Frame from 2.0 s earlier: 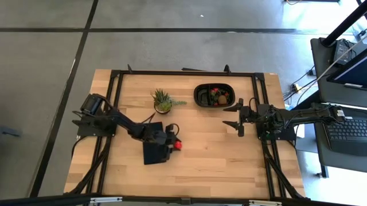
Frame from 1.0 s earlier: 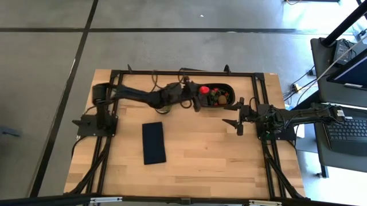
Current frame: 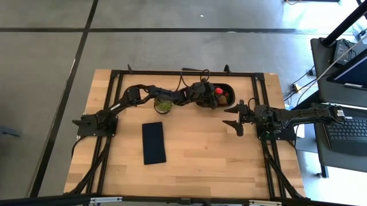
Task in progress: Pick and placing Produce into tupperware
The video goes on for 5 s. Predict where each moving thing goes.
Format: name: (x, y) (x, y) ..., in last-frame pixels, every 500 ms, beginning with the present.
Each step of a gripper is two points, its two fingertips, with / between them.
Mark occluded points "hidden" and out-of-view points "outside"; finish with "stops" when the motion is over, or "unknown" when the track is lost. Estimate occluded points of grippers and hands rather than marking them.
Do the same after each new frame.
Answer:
robot's left gripper: (220, 88)/(223, 94) (221, 89)/(223, 95) (220, 88)/(224, 96) (223, 83)/(226, 94) (195, 77)/(198, 88) (163, 86)/(166, 98) (152, 90)/(155, 101) (152, 95)/(155, 105) (151, 97)/(154, 107) (147, 96)/(151, 106) (143, 95)/(146, 104)
robot's right gripper: (222, 121)/(224, 111) (222, 121)/(224, 111) (222, 121)/(224, 111) (222, 120)/(224, 110) (222, 113)/(224, 102) (225, 103)/(229, 93) (231, 101)/(235, 92) stops

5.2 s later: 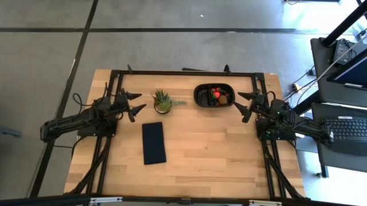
robot's right gripper: (233, 102)/(238, 93) (233, 101)/(238, 91) (233, 105)/(236, 94) (231, 107)/(234, 96) (229, 109)/(232, 98) stops

